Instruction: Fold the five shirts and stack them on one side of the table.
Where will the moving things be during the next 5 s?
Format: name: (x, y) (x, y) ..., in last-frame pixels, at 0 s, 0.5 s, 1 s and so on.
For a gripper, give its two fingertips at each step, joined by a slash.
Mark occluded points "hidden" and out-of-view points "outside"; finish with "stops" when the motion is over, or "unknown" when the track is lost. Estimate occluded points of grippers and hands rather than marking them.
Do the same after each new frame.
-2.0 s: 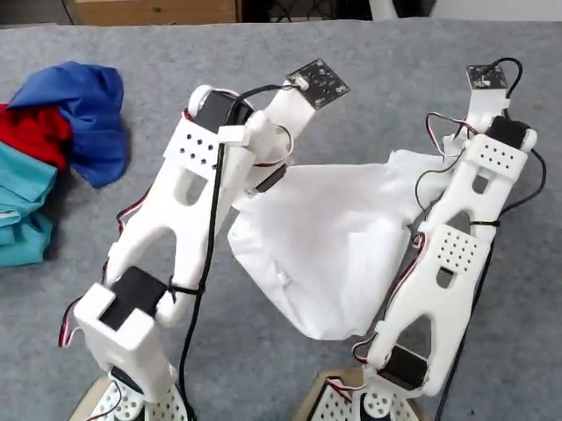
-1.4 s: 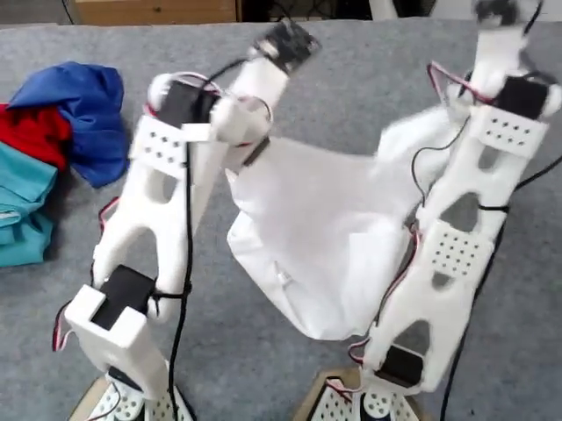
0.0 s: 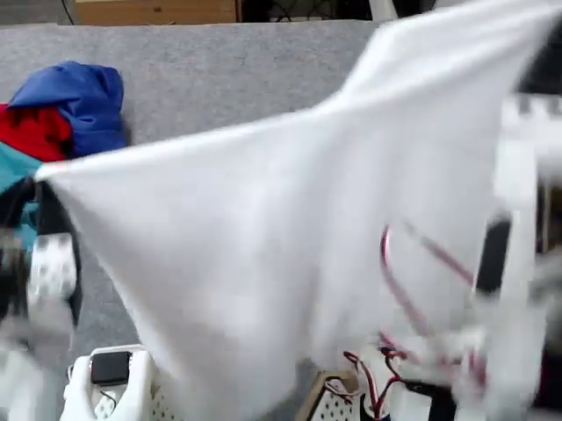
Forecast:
white printed T-shirt: (312, 215) (275, 177) (268, 172) (263, 201) (260, 221) (260, 227) stops
left gripper: (34, 178)/(42, 179) (104, 102)/(110, 103) (124, 94)/(129, 95) (124, 144)/(129, 145) (123, 214)/(128, 215) (123, 253)/(128, 255) (118, 262)/(130, 265) (102, 250)/(116, 255) (99, 232)/(114, 236) (115, 221)/(130, 222) (120, 224)/(133, 225)
right gripper: (557, 13)/(560, 16) (410, 10)/(417, 9) (376, 14)/(382, 13) (364, 76)/(370, 73) (364, 168)/(370, 165) (377, 247)/(382, 243) (380, 278)/(388, 271) (380, 275)/(391, 264) (352, 261)/(363, 249) (302, 261)/(311, 250) (299, 277)/(307, 264)

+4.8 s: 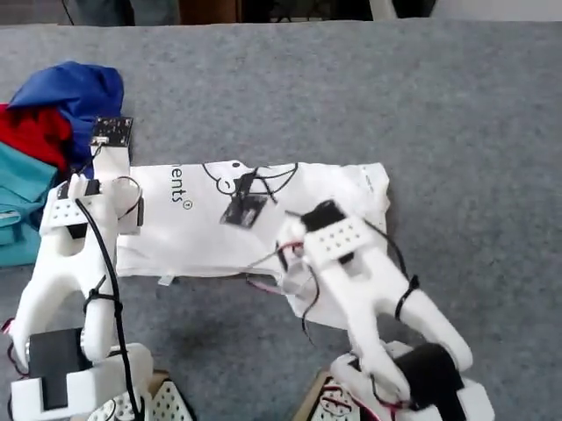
left gripper: (120, 224)/(133, 225) (120, 224)/(133, 225) (120, 224)/(133, 225) (117, 219)/(130, 220) (133, 192)/(147, 193) (130, 190)/(144, 191) (124, 204)/(137, 206) (119, 233)/(133, 235) (124, 262)/(138, 266) (125, 267)/(139, 270) (125, 268)/(139, 272)
right gripper: (292, 283)/(300, 271) (308, 267)/(317, 253) (302, 289)/(308, 278) (314, 270)/(321, 261) (352, 198)/(361, 191) (370, 182)/(380, 177) (368, 196)/(377, 190) (345, 233)/(350, 223) (317, 296)/(319, 285) (313, 311)/(315, 304) (310, 282)/(311, 276)

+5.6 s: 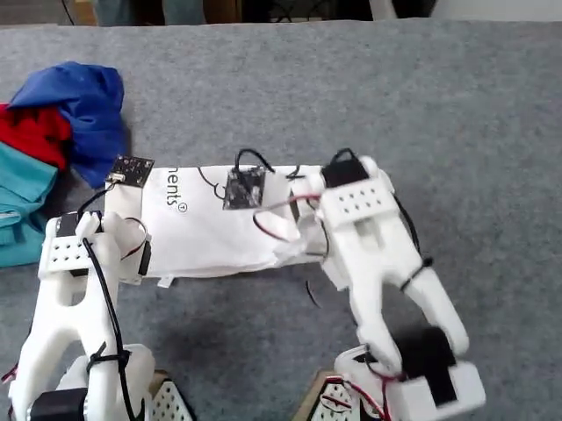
left gripper: (124, 269)/(138, 273) (124, 269)/(138, 273) (124, 269)/(138, 273) (124, 269)/(138, 273) (124, 269)/(138, 273) (124, 269)/(138, 273) (124, 269)/(138, 273) (105, 250)/(120, 253) (91, 235)/(119, 234) (93, 234)/(132, 228) (114, 235)/(127, 233)
right gripper: (306, 233)/(306, 228) (296, 198)/(298, 193) (316, 216)/(322, 201) (320, 258)/(325, 242) (339, 248)/(347, 234) (362, 224)/(374, 211) (365, 232)/(379, 220) (371, 224)/(385, 214) (400, 242)/(415, 235) (432, 278)/(449, 275) (423, 293)/(440, 293)

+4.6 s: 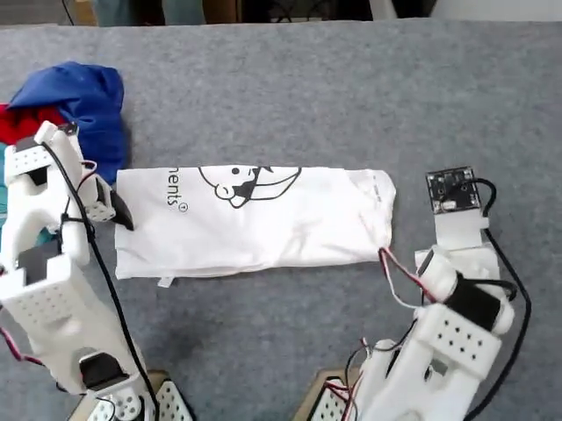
white printed T-shirt: (254, 219) (250, 219) (249, 219) (277, 217) (299, 215) (317, 213) stops
left gripper: (98, 237)/(133, 231) (118, 234)/(126, 233) (120, 227)/(127, 226) (189, 195)/(196, 196) (283, 211)/(290, 213) (361, 224)/(369, 228) (337, 204)/(355, 212) (202, 142)/(222, 146) (140, 223)/(160, 225) (136, 256)/(155, 255) (139, 260)/(157, 259)
right gripper: (430, 282)/(448, 279) (421, 296)/(438, 296) (426, 302)/(443, 305) (440, 303)/(456, 310) (440, 303)/(456, 310) (440, 303)/(456, 310) (438, 302)/(454, 307) (417, 280)/(434, 280) (349, 208)/(364, 200) (317, 192)/(333, 183) (325, 206)/(335, 201)

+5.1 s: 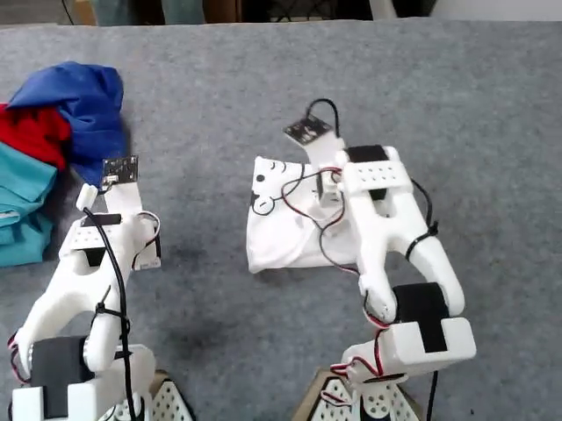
white printed T-shirt: (317, 214) (317, 214) (317, 214) (319, 216) (329, 222) (337, 227) (335, 226) (323, 220) (320, 217) (317, 214) (316, 212)
left gripper: (139, 261)/(157, 260) (139, 261)/(157, 260) (139, 261)/(157, 260) (139, 261)/(157, 260) (154, 241)/(172, 244) (203, 230)/(219, 236) (303, 240)/(315, 247) (269, 207)/(280, 212) (264, 195)/(275, 200) (259, 184)/(270, 189) (252, 172)/(263, 176)
right gripper: (328, 210)/(336, 205) (344, 206)/(357, 198) (298, 200)/(310, 191) (323, 213)/(332, 208) (372, 223)/(384, 217) (430, 240)/(444, 234) (459, 278)/(475, 277) (452, 282)/(467, 281) (444, 280)/(460, 279) (436, 278)/(452, 277) (379, 250)/(398, 254)

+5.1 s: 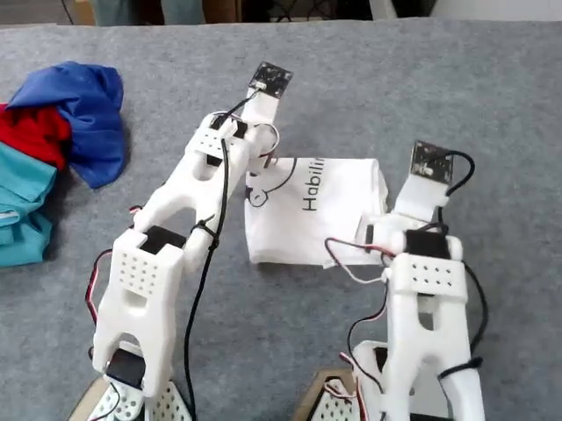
white printed T-shirt: (315, 211) (315, 211) (316, 210) (313, 209) (311, 203) (309, 196) (343, 190) (377, 183) (405, 178) stops
left gripper: (251, 169)/(262, 174) (225, 148)/(236, 152) (190, 149)/(202, 152) (153, 132)/(166, 133) (157, 161)/(170, 163) (162, 190)/(174, 192) (173, 195)/(185, 198) (184, 200)/(196, 203) (198, 208)/(209, 212) (221, 225)/(232, 230) (217, 198)/(228, 203)
right gripper: (367, 244)/(387, 249) (356, 238)/(381, 247) (358, 232)/(383, 240) (364, 221)/(372, 224) (365, 205)/(372, 207) (365, 189)/(371, 190) (428, 198)/(435, 202) (490, 207)/(499, 214) (540, 215)/(551, 224) outside outside

